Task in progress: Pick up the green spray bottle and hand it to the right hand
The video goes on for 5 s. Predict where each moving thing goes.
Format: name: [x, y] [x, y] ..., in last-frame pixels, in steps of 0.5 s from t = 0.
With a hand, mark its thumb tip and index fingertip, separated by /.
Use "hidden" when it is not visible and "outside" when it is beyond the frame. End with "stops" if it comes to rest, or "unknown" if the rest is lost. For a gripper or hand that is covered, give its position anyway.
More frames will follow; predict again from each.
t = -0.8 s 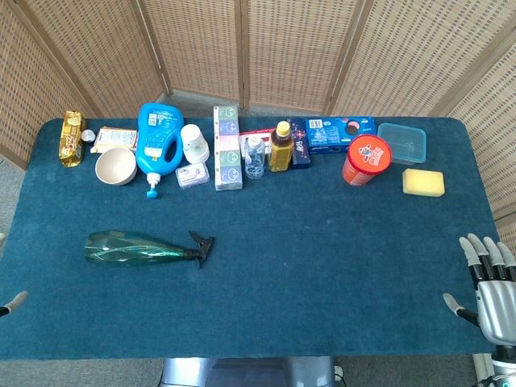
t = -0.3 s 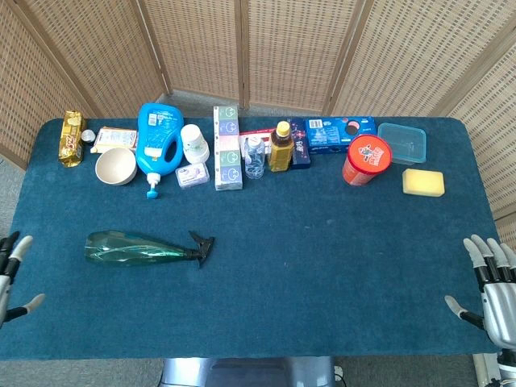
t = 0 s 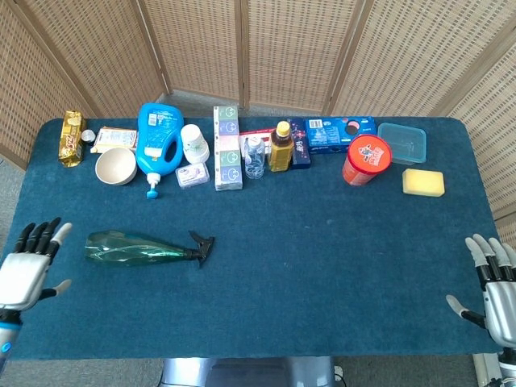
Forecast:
green spray bottle: [143, 249] [146, 250] [145, 251] [147, 244] [137, 236] [165, 229] [222, 230] [278, 235] [301, 232] [299, 233] [296, 236]
left robot hand: [69, 281]/[70, 224] [101, 275]/[109, 221] [116, 273]/[129, 224] [123, 267]/[129, 223] [131, 260]/[129, 212] [171, 256]/[173, 205] [222, 261]/[230, 209] [267, 266]/[278, 215] [287, 267]/[297, 216] [292, 269]/[298, 217] [295, 274]/[298, 219]
right robot hand: [447, 296]/[467, 239] [452, 295]/[473, 238] [454, 294]/[477, 237] [453, 296]/[476, 237] [435, 291]/[457, 230] [389, 275]/[401, 204] [344, 256]/[343, 178] [333, 246]/[327, 165] [323, 251]/[313, 166] [308, 251]/[295, 171] [298, 243]/[287, 196]

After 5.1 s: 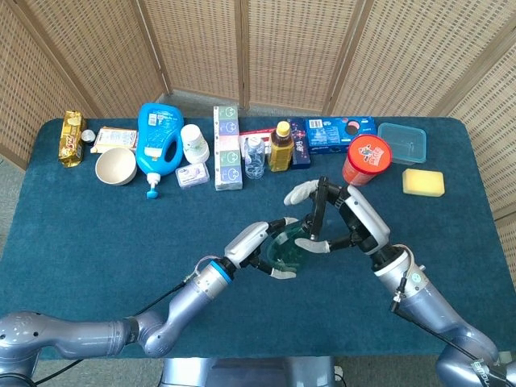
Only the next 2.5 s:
green spray bottle: [296, 237] [299, 238] [299, 238] [297, 238] [313, 245] [310, 244]
left robot hand: [295, 275]/[298, 220] [293, 276]/[299, 223] [289, 277]/[298, 224] [276, 272]/[281, 202] [239, 258]/[244, 197] [190, 244]/[196, 182]
right robot hand: [296, 241]/[285, 202] [299, 231]/[302, 219] [301, 233]/[305, 222] [306, 233]/[310, 223] [306, 235]/[312, 226] [308, 238]/[314, 228]

